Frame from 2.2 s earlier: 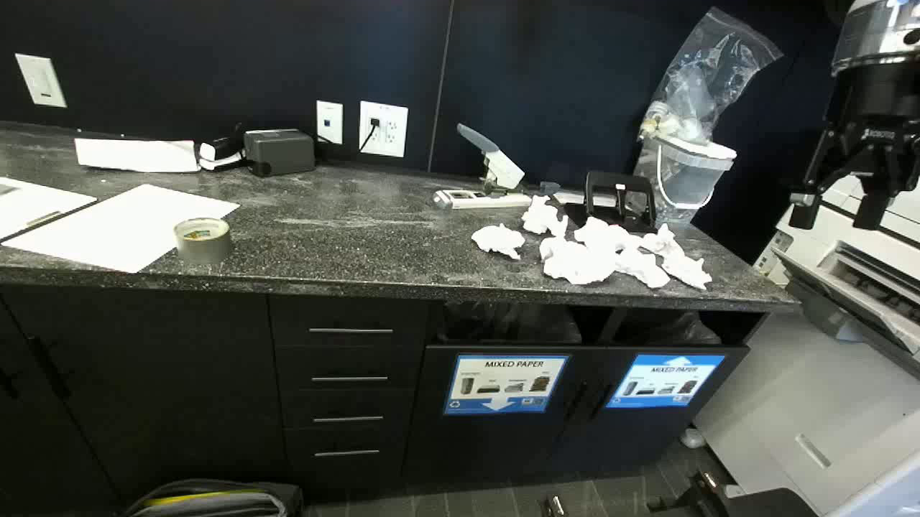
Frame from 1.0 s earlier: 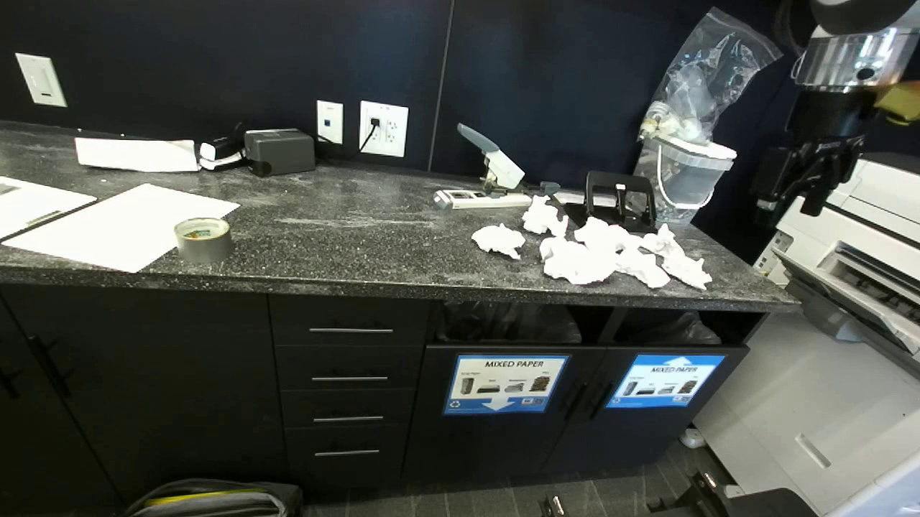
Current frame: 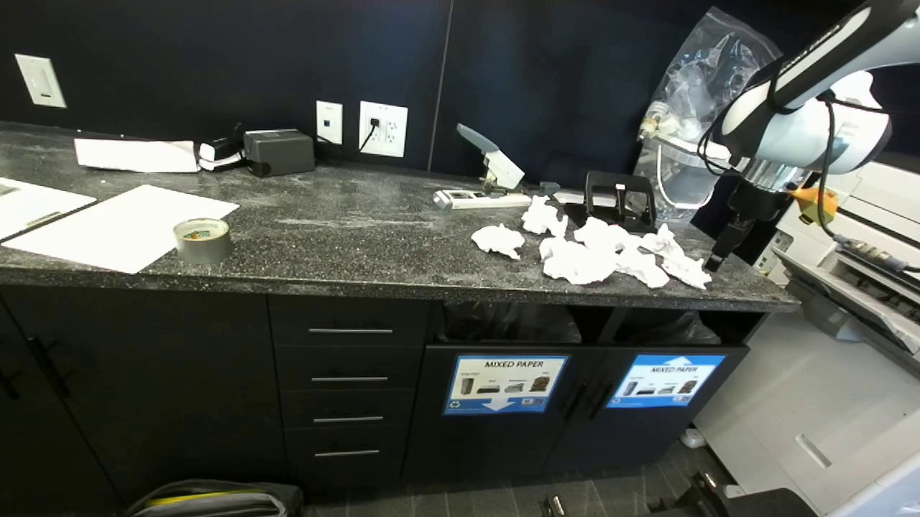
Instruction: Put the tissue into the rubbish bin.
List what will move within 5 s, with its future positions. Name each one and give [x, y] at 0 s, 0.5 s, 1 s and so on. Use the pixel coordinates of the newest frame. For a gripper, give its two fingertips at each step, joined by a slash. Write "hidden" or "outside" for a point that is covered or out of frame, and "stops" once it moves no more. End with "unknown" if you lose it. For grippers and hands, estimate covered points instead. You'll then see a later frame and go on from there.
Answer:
long crumpled white tissue: [676, 256] [676, 256] [676, 256] [676, 256] [676, 256] [676, 256] [676, 258] [690, 269] [720, 297] [733, 342] [718, 370]
gripper: [722, 255]/[711, 269] [716, 248]/[708, 263] [713, 261]/[707, 274] [702, 261]/[697, 273] [699, 267]/[695, 279] [695, 279]/[693, 284] [694, 284]/[693, 284] [705, 293]/[705, 293] [750, 324]/[750, 324] [770, 375]/[770, 375] [746, 396]/[746, 396]

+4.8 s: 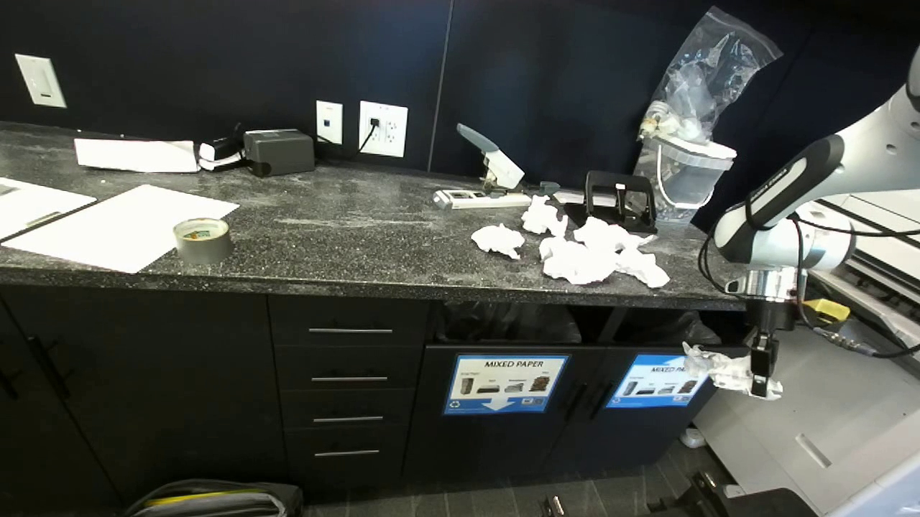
long crumpled white tissue: [730, 371] [701, 368] [691, 348] [688, 345] [679, 338] [670, 331] [667, 329] [666, 330] [666, 330] hidden hidden
gripper: [761, 394]/[761, 394] [722, 396]/[722, 396] [701, 373]/[700, 374] [694, 371]/[693, 372] [680, 360]/[679, 360] [671, 350]/[670, 351] [666, 346]/[665, 346] [665, 347]/[664, 348] [670, 346]/[661, 349] [680, 343]/[656, 349] [688, 343]/[663, 350]

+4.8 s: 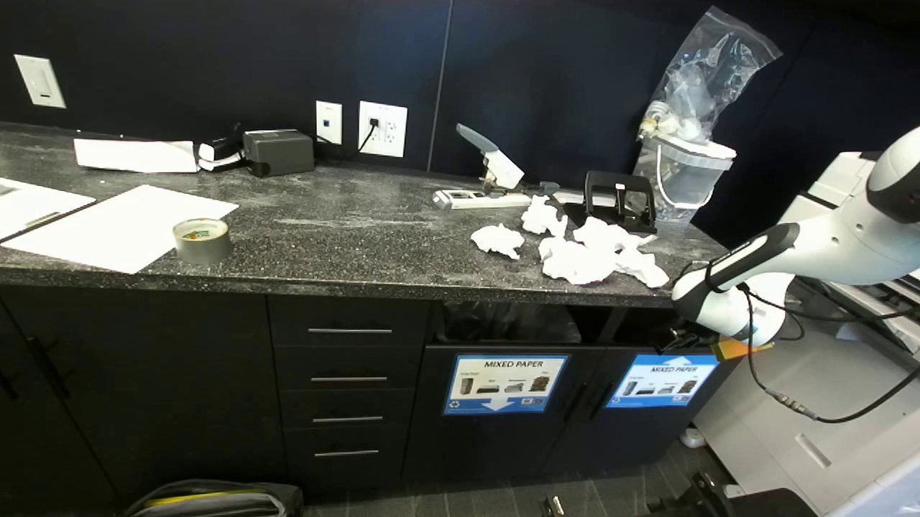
small crumpled white tissue: [641, 266] [641, 266] [641, 266] [641, 266] [641, 266] [641, 266] [642, 266] [647, 269] [661, 280] [674, 293] [678, 318]
gripper: [685, 344]/[659, 351] [691, 325]/[667, 332] [711, 276]/[692, 281] [697, 252]/[683, 265] [677, 268]/[664, 283] [659, 261]/[647, 276] [650, 269]/[640, 281] [647, 272]/[643, 277] [660, 283]/[658, 284] [683, 306]/[681, 308] [692, 330]/[688, 332]

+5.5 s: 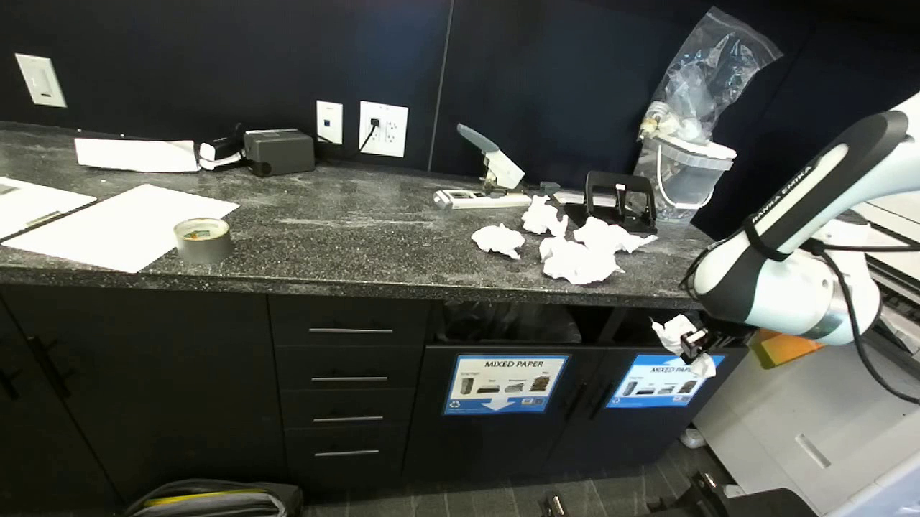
small crumpled white tissue: [683, 343] [657, 364] [660, 353] [654, 346] [650, 339] [646, 333] [642, 328] hidden hidden hidden hidden
gripper: [688, 357]/[684, 359] [656, 378]/[652, 379] [658, 365]/[654, 366] [648, 353]/[644, 354] [653, 345]/[649, 346] [645, 336]/[641, 336] [638, 328]/[634, 328] [645, 330]/[628, 329] [654, 334]/[627, 334] [681, 328]/[651, 333] [670, 334]/[639, 342]

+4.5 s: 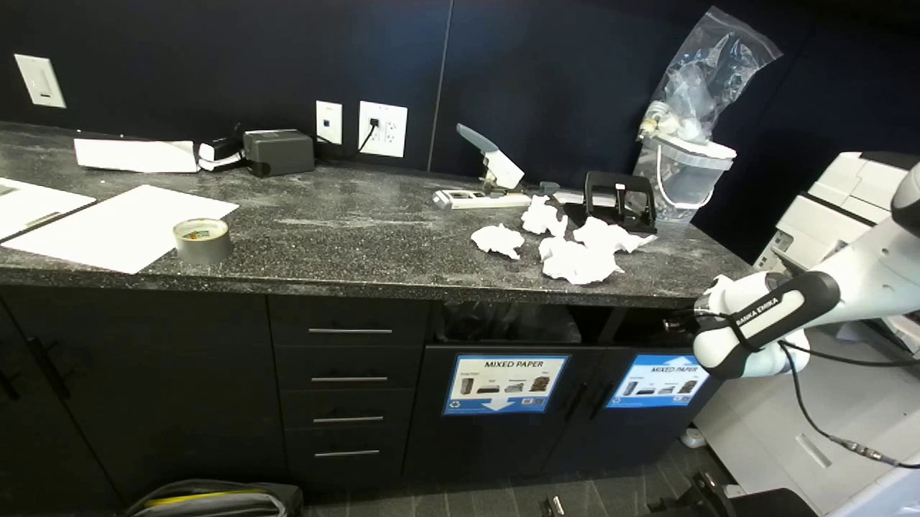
gripper: [680, 328]/[650, 333] [671, 333]/[640, 341] [651, 285]/[618, 296] [665, 212]/[632, 226] [666, 218]/[641, 233] [635, 218]/[619, 232] [623, 226]/[610, 237] [619, 233]/[606, 243] [614, 239]/[601, 249] [612, 240]/[604, 248] [619, 246]/[617, 248]

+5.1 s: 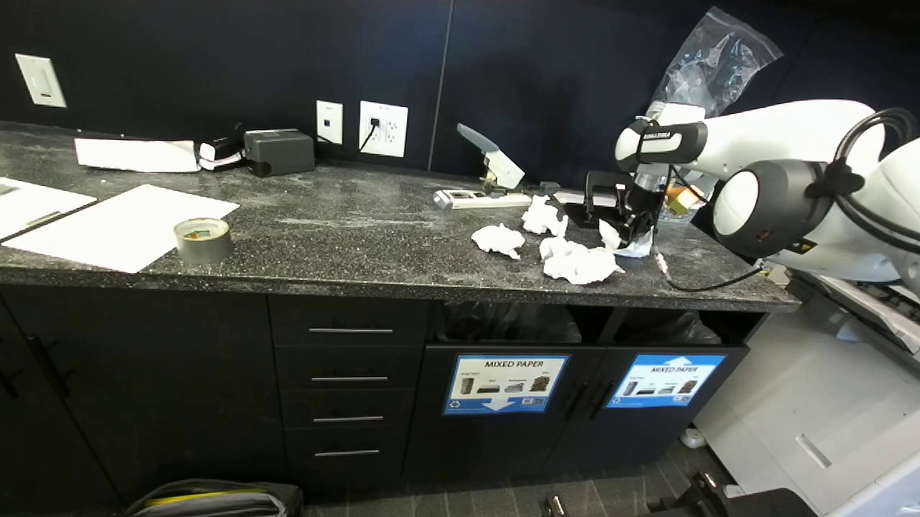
wide crumpled white tissue: [625, 241] [648, 249] [671, 257] [668, 264] [667, 274] [667, 272] [676, 290] [684, 329] [690, 368] [685, 361] [677, 346]
gripper: [626, 249]/[624, 250] [660, 258]/[657, 260] [671, 263]/[667, 264] [667, 270]/[664, 271] [664, 280]/[661, 280] [663, 279]/[659, 280] [672, 299]/[668, 300] [680, 335]/[676, 336] [682, 377]/[678, 380] [678, 368]/[674, 370] [670, 353]/[666, 355]

